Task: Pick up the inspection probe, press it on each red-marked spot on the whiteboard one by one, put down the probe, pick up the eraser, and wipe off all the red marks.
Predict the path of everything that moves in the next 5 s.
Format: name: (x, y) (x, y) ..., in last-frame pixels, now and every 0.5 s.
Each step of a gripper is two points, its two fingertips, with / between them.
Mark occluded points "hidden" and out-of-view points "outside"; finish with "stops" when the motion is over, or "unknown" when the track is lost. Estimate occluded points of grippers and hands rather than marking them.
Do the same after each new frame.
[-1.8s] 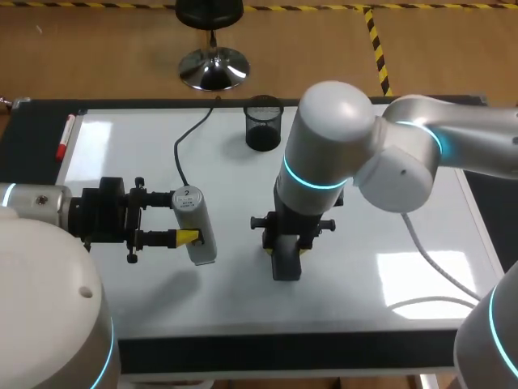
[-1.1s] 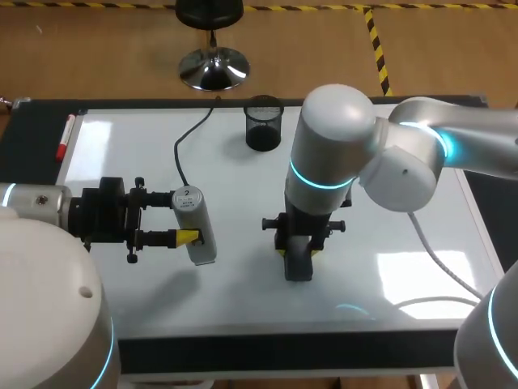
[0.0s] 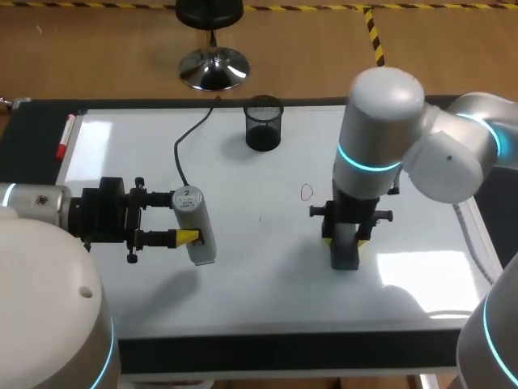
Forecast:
grey inspection probe: (194, 225) (194, 225) (194, 225) (194, 225) (199, 219) (204, 211) (214, 192) (228, 172) (247, 163) (266, 159) (279, 153)
dark grey whiteboard eraser: (344, 242) (360, 227) (380, 210) (395, 199) (399, 198) stops
robot's left gripper: (199, 205)/(199, 229) (199, 205)/(199, 229) (199, 205)/(199, 229) (199, 205)/(199, 229) (199, 205)/(199, 229) (207, 196)/(207, 220) (218, 172)/(216, 194) (234, 153)/(231, 173) (253, 142)/(249, 161) (273, 142)/(269, 161) (285, 135)/(282, 152)
robot's right gripper: (330, 244)/(352, 245) (345, 231)/(368, 232) (366, 209)/(388, 210) (381, 199)/(404, 200) stops

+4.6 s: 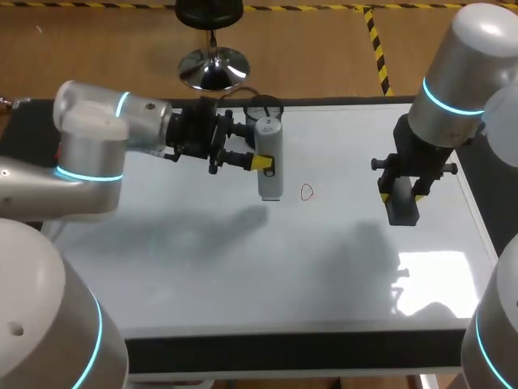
grey inspection probe: (270, 158) (282, 152) (297, 148) (304, 152) (307, 159) (308, 162) stops
robot's left gripper: (276, 140)/(272, 158) (288, 133)/(285, 150) (303, 131)/(301, 148) (310, 135)/(308, 152) (313, 141)/(311, 157) (314, 145)/(311, 161) stops

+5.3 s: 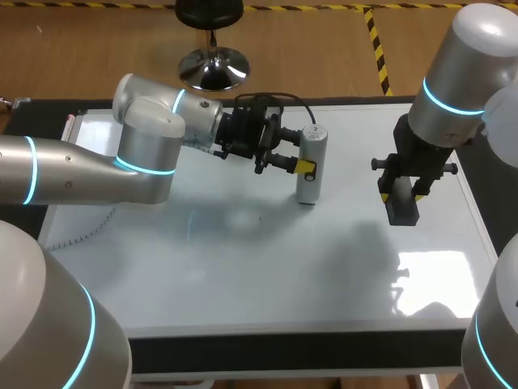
grey inspection probe: (312, 164) (310, 157) (308, 151) (302, 147) (281, 151) (258, 151) (236, 152) (220, 157) (212, 161) stops
dark grey whiteboard eraser: (400, 199) (400, 199) (400, 199) (400, 199) (400, 199) (400, 199) (400, 199) (400, 199) (400, 199) (393, 201) (376, 202)
robot's left gripper: (318, 146)/(315, 163) (326, 128)/(322, 146) (324, 124)/(320, 142) (312, 128)/(308, 145) (288, 133)/(284, 150) (267, 133)/(263, 150) (243, 134)/(239, 152) (225, 139)/(222, 157) (217, 142)/(215, 161) stops
robot's right gripper: (384, 200)/(407, 202) (384, 200)/(407, 202) (384, 200)/(407, 202) (384, 200)/(407, 202) (384, 200)/(407, 202) (384, 200)/(407, 202) (384, 200)/(407, 202) (384, 200)/(407, 202) (384, 200)/(407, 202) (384, 200)/(407, 202) (360, 203)/(382, 203)

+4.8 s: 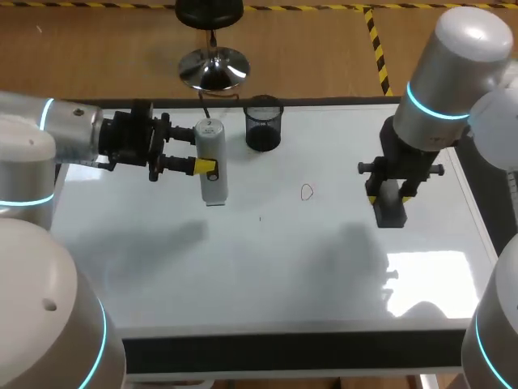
dark grey whiteboard eraser: (388, 202) (357, 202) (329, 199) (308, 197) (293, 199) (283, 203) (276, 203) (283, 199) (303, 195) (322, 188) (322, 185)
robot's right gripper: (373, 202)/(396, 203) (343, 203)/(365, 203) (315, 201)/(337, 201) (293, 196)/(314, 197) (278, 200)/(299, 201) (270, 205)/(290, 206) (261, 204)/(281, 205) (269, 202)/(289, 202) (292, 197)/(312, 197) (311, 192)/(332, 192) (314, 183)/(335, 184)

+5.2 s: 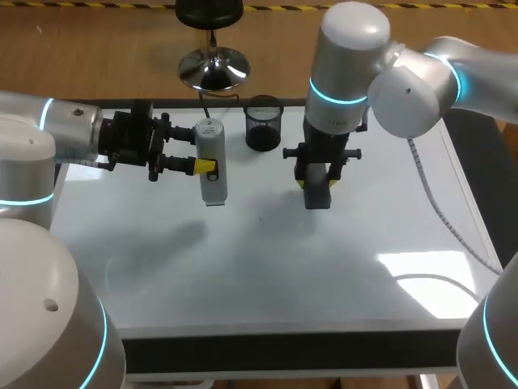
dark grey whiteboard eraser: (316, 185) (293, 193) (286, 201) (296, 198) (318, 193) (341, 187) (363, 181) (372, 180) (376, 179) (388, 178) (406, 178)
robot's right gripper: (304, 186)/(325, 186) (279, 196)/(299, 196) (271, 203)/(291, 204) (284, 200)/(305, 200) (306, 195)/(326, 197) (330, 187)/(350, 190) (351, 182)/(372, 184) (359, 181)/(380, 183) (360, 181)/(381, 183) (374, 181)/(396, 182) (393, 179)/(414, 180)

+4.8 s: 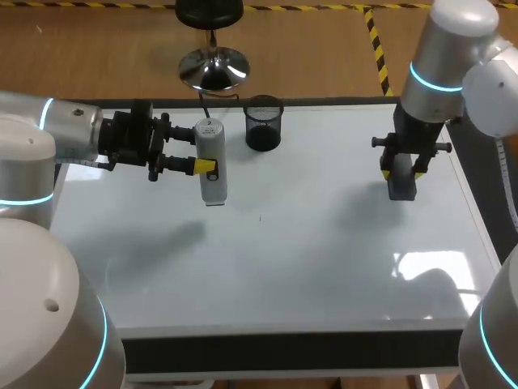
dark grey whiteboard eraser: (401, 176) (414, 182) (416, 193) stops
robot's right gripper: (387, 178)/(408, 180) (400, 185)/(421, 185) (402, 194)/(423, 194) (398, 195)/(420, 195) (389, 186)/(427, 186) (380, 175)/(419, 173) (366, 175)/(404, 172) (353, 180)/(390, 174) (339, 186)/(375, 177) stops

